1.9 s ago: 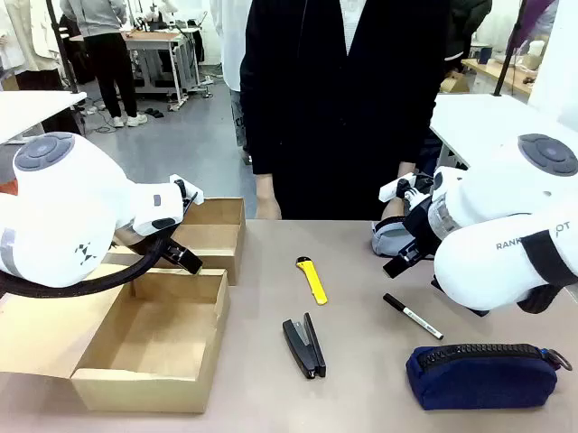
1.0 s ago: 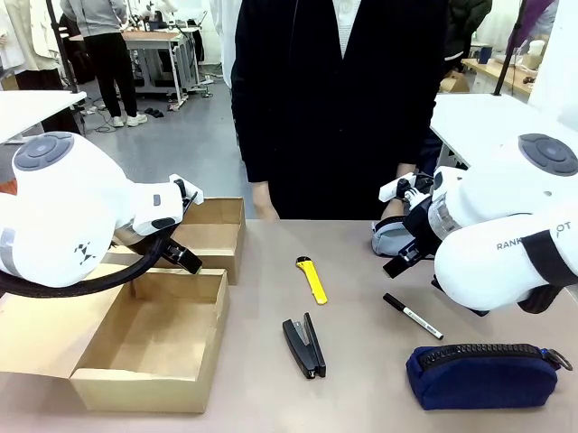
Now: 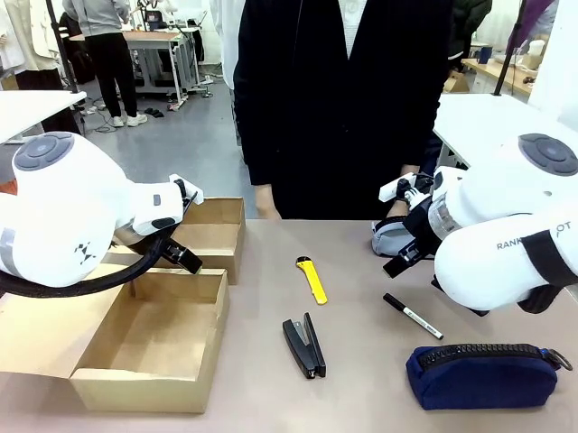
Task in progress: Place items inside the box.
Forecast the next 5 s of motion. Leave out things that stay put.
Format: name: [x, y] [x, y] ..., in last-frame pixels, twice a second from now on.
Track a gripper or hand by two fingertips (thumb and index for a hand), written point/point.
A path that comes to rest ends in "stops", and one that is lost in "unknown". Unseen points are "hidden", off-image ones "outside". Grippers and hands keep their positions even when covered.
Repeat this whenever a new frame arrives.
black stapler: [305, 346] [305, 346] [305, 346] [305, 346] [305, 346] [305, 346] [305, 346] [310, 294] [242, 250] [190, 232] [189, 238]
hand on the left: [280, 229]/[273, 244] [281, 229]/[274, 244] [283, 229]/[275, 243] [283, 228]/[275, 243] [292, 218]/[284, 231] [332, 261]/[327, 285] [331, 325]/[331, 356] [323, 288]/[321, 322] [253, 248]/[245, 272] [201, 229]/[190, 245] [201, 232]/[191, 248]
hand on the right: [385, 227]/[391, 240] [389, 227]/[395, 240] [391, 227]/[398, 240] [393, 227]/[399, 240] [393, 227]/[399, 240] [391, 226]/[397, 239] [389, 219]/[396, 232] [388, 220]/[394, 233] [383, 225]/[389, 238] [377, 228]/[384, 242] [373, 227]/[380, 241]
robot's left gripper: [200, 271]/[170, 251] [171, 191]/[137, 188] outside [6, 185]/[2, 200] outside outside stops
robot's right gripper: [416, 250]/[386, 271] [483, 220]/[441, 223] outside outside outside outside outside [527, 270]/[555, 316] [498, 285]/[517, 324] [498, 294]/[522, 335] [477, 323]/[506, 362]

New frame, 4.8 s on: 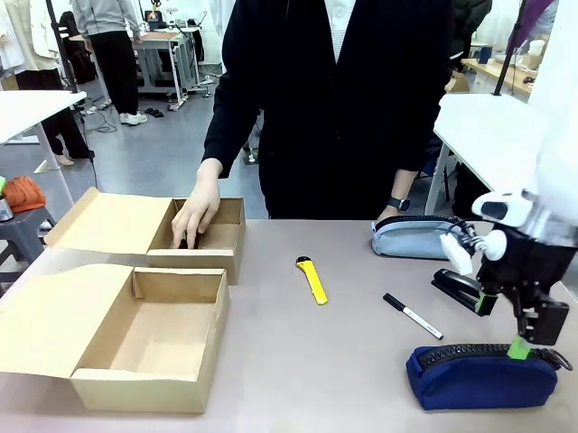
yellow utility knife: [312, 280] [312, 280] [312, 280] [312, 280] [312, 280] [312, 280] [312, 280] [312, 280] [312, 279] [293, 248] [236, 213]
navy blue pencil case: [483, 377] [483, 377] [483, 377] [487, 381] [493, 387] [501, 362] [504, 336] [496, 310] [535, 288] [562, 279] [473, 277]
hand on the left: [201, 232]/[191, 248] outside outside outside outside outside [265, 221]/[259, 233] [305, 235]/[297, 251] [325, 258]/[319, 280] [302, 241]/[301, 264] [241, 207]/[237, 223]
robot's right gripper: [486, 315]/[515, 354] [465, 335]/[494, 373] [473, 356]/[482, 368] [482, 365]/[483, 367] [495, 376]/[498, 380] [492, 382]/[494, 386] [508, 316]/[507, 317] [494, 304]/[492, 304] [571, 286]/[568, 284] outside [494, 265]/[491, 262]

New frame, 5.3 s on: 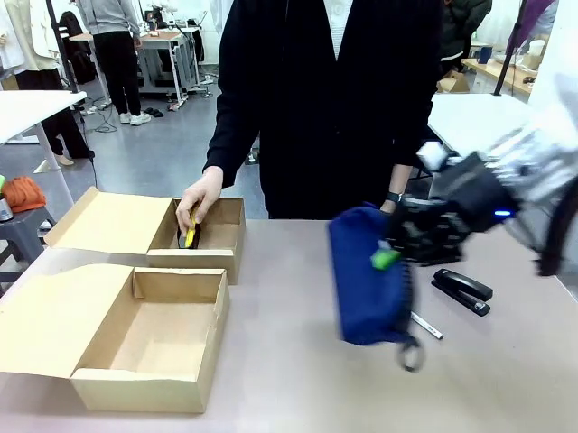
yellow utility knife: [191, 230] [180, 235] hidden hidden hidden hidden hidden hidden hidden [180, 235] [180, 235]
navy blue pencil case: [372, 275] [316, 261] [228, 286] [177, 298] [170, 314] [168, 326] [173, 329] stops
hand on the left: [198, 221]/[188, 234] [192, 229]/[181, 243] [192, 231]/[175, 247] [191, 222]/[172, 230] outside outside outside outside outside outside outside
hand on the right: [377, 226]/[385, 240] outside outside [369, 225]/[377, 238] outside outside outside [356, 224]/[365, 237] [357, 223]/[366, 236] [365, 216]/[373, 222] [409, 204]/[417, 211]
robot's right gripper: [376, 269]/[372, 266] [299, 256]/[295, 253] [254, 278]/[250, 275] [186, 281]/[181, 279] [174, 297]/[169, 296] [171, 318]/[166, 317] [176, 320]/[157, 315] [189, 313]/[146, 298] [219, 289]/[164, 272] [278, 287]/[218, 276] [315, 270]/[257, 257]

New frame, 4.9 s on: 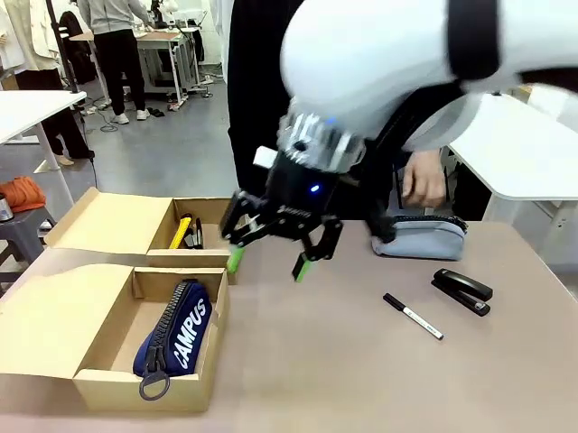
light blue pencil case: [419, 238] [415, 239] [357, 209] [312, 200] [240, 198] [227, 223] [222, 233] stops
hand on the left: outside outside [317, 167]/[305, 183] [302, 169]/[292, 183] [237, 168]/[225, 178] [232, 208]/[214, 214] [232, 223]/[209, 229] [271, 186]/[264, 192] [262, 219]/[254, 226] outside outside
hand on the right: [406, 196]/[410, 204] [424, 237]/[447, 242] [384, 204]/[394, 215] outside [380, 182]/[377, 198] [383, 212]/[388, 225] [380, 225]/[388, 237] [372, 226]/[379, 238] [362, 223]/[370, 237] [358, 221]/[367, 233] [360, 220]/[368, 230]
robot's right gripper: [297, 278]/[238, 266] [337, 279]/[281, 270] [334, 284]/[277, 276] [344, 277]/[288, 267] [427, 256]/[380, 225] outside outside outside outside outside [556, 237]/[520, 214]

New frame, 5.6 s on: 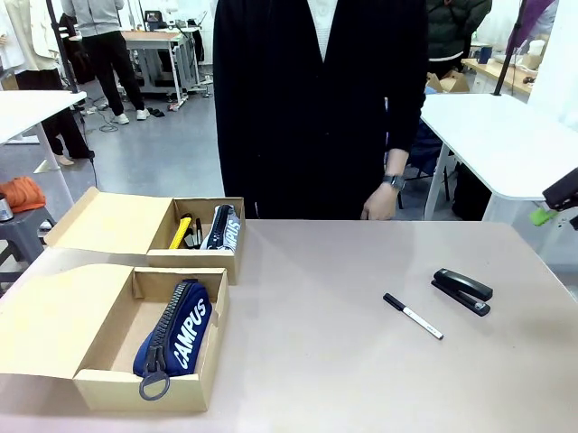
white marker with black cap: [413, 317] [413, 317] [413, 317] [417, 302] [380, 238] [324, 228] [265, 231] [205, 235] stops
black stapler: [462, 291] [462, 291] [462, 291] [462, 291] [462, 291] [462, 291] [462, 291] [462, 291] [462, 291] [459, 292] [476, 285]
hand on the left: outside outside [266, 227]/[256, 239] [267, 226]/[258, 238] [277, 211]/[271, 219] [258, 213]/[254, 222] [233, 218]/[228, 230] [207, 223]/[203, 237] [236, 191]/[222, 208] [256, 215]/[248, 222] outside
hand on the right: [363, 218]/[369, 226] [367, 242]/[383, 257] [384, 309]/[420, 335] [406, 295]/[420, 318] [372, 232]/[372, 243] [369, 221]/[370, 231] [375, 223]/[379, 233] [381, 225]/[388, 236] [366, 225]/[373, 237] [357, 221]/[366, 234] [357, 222]/[366, 234]
robot's right gripper: [575, 228]/[534, 221] [548, 220]/[522, 219] outside outside [576, 222]/[560, 203] [534, 245]/[505, 241] [483, 271]/[454, 278] [468, 295]/[439, 306] [464, 293]/[440, 302] [453, 297]/[449, 299] [457, 295]/[446, 299]

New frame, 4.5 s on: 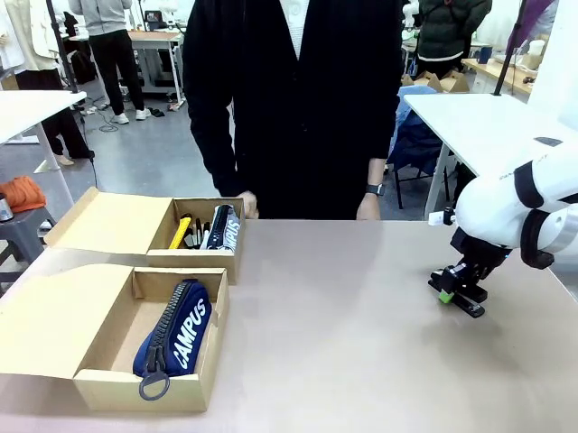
black stapler: [459, 292] [476, 285] [494, 277] [509, 273] [464, 272] [329, 268] [429, 243] [443, 251] [426, 250] [409, 249] [383, 247]
cardboard box with lid: [163, 235] [163, 235] [163, 235] [163, 235] [163, 235] [163, 235] [168, 228] [193, 227] [194, 232] [196, 237] [196, 237]
hand on the left: [256, 215]/[248, 222] outside outside outside outside [162, 190]/[172, 202] [156, 165]/[153, 184] [200, 166]/[180, 174] [222, 182]/[205, 188] [244, 198]/[230, 202] [242, 188]/[234, 198]
hand on the right: [357, 221]/[366, 234] [357, 222]/[366, 234] [357, 222]/[366, 235] [349, 213]/[357, 224] [281, 202]/[281, 214] [143, 209]/[125, 235] [137, 205]/[121, 242] [185, 178]/[149, 219] [205, 210]/[191, 234] [225, 243]/[233, 250] [235, 234]/[244, 243]
robot's right gripper: [453, 297]/[449, 299] [457, 295]/[446, 299] [467, 289]/[455, 292] [523, 277]/[504, 276] [489, 270]/[469, 267] [337, 270]/[315, 267] [450, 251]/[429, 240] [446, 258]/[425, 248] [446, 254]/[425, 245] [414, 256]/[393, 248] [380, 253]/[360, 245]

